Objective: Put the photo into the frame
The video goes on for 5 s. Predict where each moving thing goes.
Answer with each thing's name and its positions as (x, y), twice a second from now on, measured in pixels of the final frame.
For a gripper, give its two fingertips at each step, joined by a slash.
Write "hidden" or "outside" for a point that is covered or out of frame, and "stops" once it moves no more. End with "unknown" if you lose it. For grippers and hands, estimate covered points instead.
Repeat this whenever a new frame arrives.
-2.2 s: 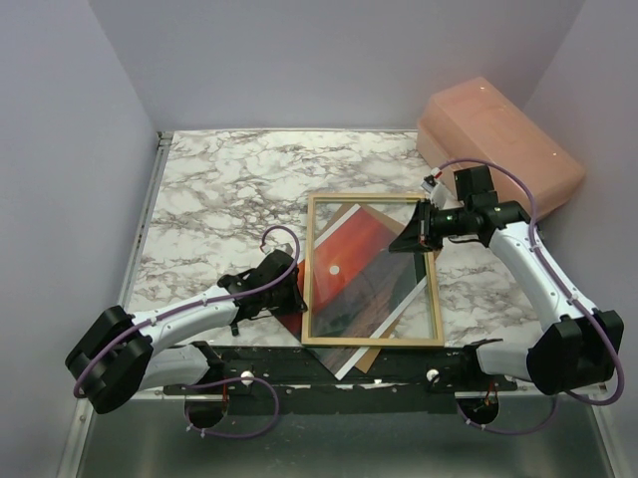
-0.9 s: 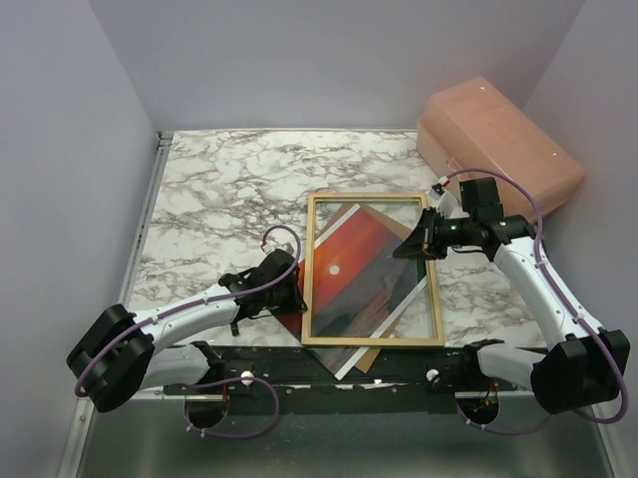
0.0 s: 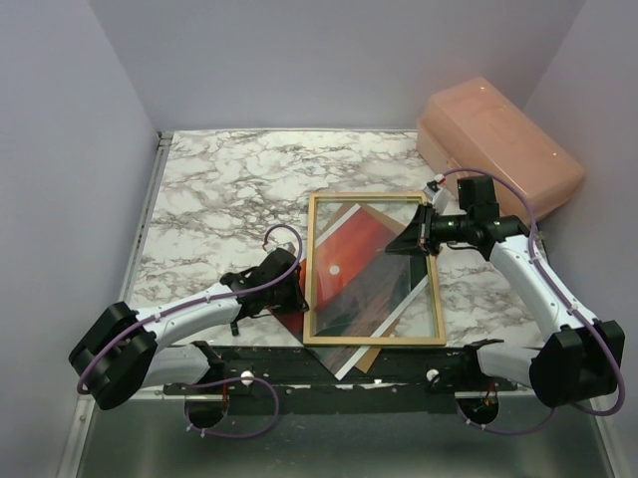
robot's right gripper: (387, 250)/(387, 250) (398, 257)/(398, 257) (401, 260)/(401, 260) (406, 261)/(407, 262) (397, 259)/(398, 259) (390, 255)/(391, 255) (390, 254)/(391, 254) (394, 258)/(401, 261) (390, 261)/(411, 268) (390, 268)/(413, 275) (387, 252)/(401, 258)

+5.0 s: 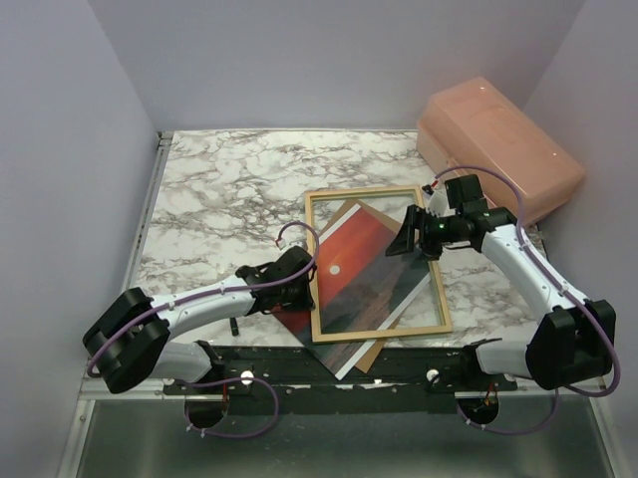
robot's right gripper: (387, 252)/(401, 258) (388, 254)/(388, 254) (381, 247)/(382, 247) (380, 247)/(381, 247) (387, 253)/(387, 253) (393, 260)/(393, 260) (390, 261)/(395, 263) (383, 258)/(405, 266) (388, 264)/(416, 273) (393, 264)/(422, 273) (402, 262)/(433, 272)

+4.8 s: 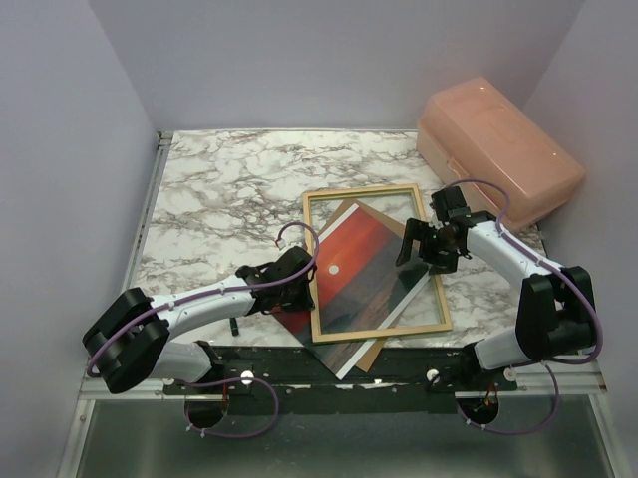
wooden picture frame: (375, 263) (376, 263) (378, 264) (378, 264) (372, 265) (355, 255) (347, 237) (343, 230) stops
sunset photo with white back: (350, 289) (350, 289) (350, 289) (350, 289) (349, 288) (339, 282) (332, 278) stops
clear glazing sheet: (375, 263) (376, 263) (378, 264) (378, 264) (372, 265) (355, 255) (347, 237) (343, 230) stops
robot's left gripper: (310, 307)/(312, 307) (311, 307)/(312, 307) (291, 311)/(318, 307) (300, 307)/(321, 302) (308, 301)/(327, 295) (291, 290)/(311, 284) (281, 267)/(301, 261) (280, 255)/(306, 248) (253, 260)/(287, 252) (245, 306)/(274, 294) (253, 304)/(270, 290)
robot's right gripper: (398, 263)/(429, 272) (409, 261)/(442, 270) (411, 258)/(443, 269) (417, 255)/(448, 269) (406, 261)/(433, 275) (393, 250)/(416, 265) (385, 234)/(406, 250) (381, 234)/(403, 250) (388, 240)/(413, 255) (396, 255)/(422, 267) (372, 293)/(394, 301)

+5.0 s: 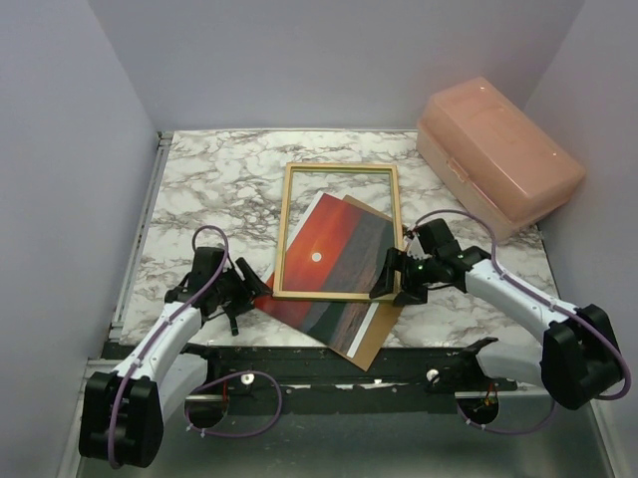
wooden picture frame: (341, 231) (341, 231) (341, 230) (341, 229) (341, 228) (341, 227) (343, 219) (346, 212) stops
sunset photo with white back: (331, 274) (331, 274) (331, 274) (331, 274) (331, 274) (331, 273) (325, 270) (310, 273) (290, 278) (267, 271) (267, 253)
clear glazing sheet: (341, 231) (341, 231) (341, 230) (341, 229) (341, 228) (341, 227) (343, 219) (346, 212) stops
robot's left gripper: (253, 304)/(270, 290) (247, 309)/(268, 292) (248, 301)/(268, 285) (253, 297)/(269, 284) (259, 298)/(268, 291) (262, 297)/(262, 296) (259, 290)/(259, 290) (248, 273)/(248, 273) (236, 258)/(237, 257) (223, 232)/(223, 231) (239, 204)/(240, 204)
robot's right gripper: (372, 293)/(393, 301) (361, 306)/(373, 310) (361, 313)/(363, 313) (356, 312)/(358, 313) (355, 312)/(356, 313) (354, 312)/(356, 313) (343, 300)/(359, 306) (344, 292)/(369, 300) (343, 275)/(369, 278) (345, 274)/(370, 277) (347, 262)/(365, 257)

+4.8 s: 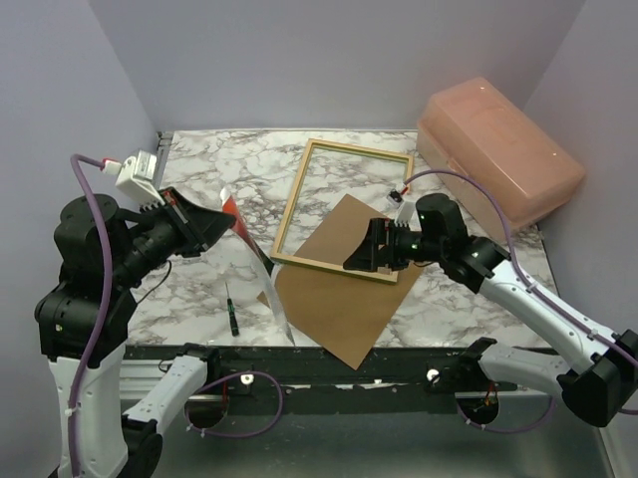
sunset photo with white back: (257, 263) (281, 239) (291, 272) (290, 278) (289, 278) (289, 278) (291, 272) (294, 263) (340, 256) (389, 250) (405, 246)
robot's left gripper: (233, 214)/(234, 214) (273, 204)/(273, 204) (333, 259)/(334, 259) (339, 299)/(368, 307) (306, 312)/(334, 311) (282, 314)/(303, 305) (286, 315)/(304, 308) (284, 315)/(304, 307) (277, 284)/(306, 277) (266, 253)/(293, 247) (272, 251)/(285, 248)
robot's right gripper: (345, 264)/(367, 262) (346, 260)/(364, 253) (371, 247)/(398, 253) (374, 255)/(402, 263) (349, 281)/(375, 284) (342, 284)/(363, 287) (331, 286)/(344, 287) (337, 273)/(338, 273) (365, 231)/(366, 231) (417, 224)/(418, 224) (417, 230)/(417, 230)

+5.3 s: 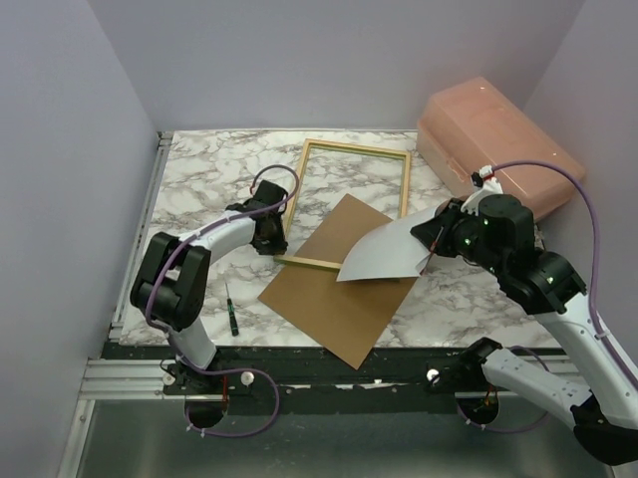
wooden picture frame: (347, 208) (345, 225) (344, 228) stops
sunset photo with white back: (402, 245) (389, 237) (368, 218) (343, 208) (324, 231) (328, 256) (339, 244) (341, 232) (340, 229) stops
clear glazing sheet: (347, 208) (345, 225) (344, 228) stops
robot's left gripper: (275, 252)/(282, 251) (280, 279)/(286, 278) (278, 294)/(301, 289) (264, 295)/(290, 285) (255, 304)/(283, 293) (255, 308)/(283, 297) (253, 312)/(283, 300) stops
robot's right gripper: (415, 228)/(415, 228) (402, 220)/(402, 220) (373, 221)/(373, 221) (349, 180)/(350, 180) (360, 253)/(361, 252) (384, 270)/(385, 270) (390, 259)/(391, 259) (388, 250)/(389, 251) (388, 245)/(389, 245) (387, 239)/(387, 239) (388, 247)/(388, 247)

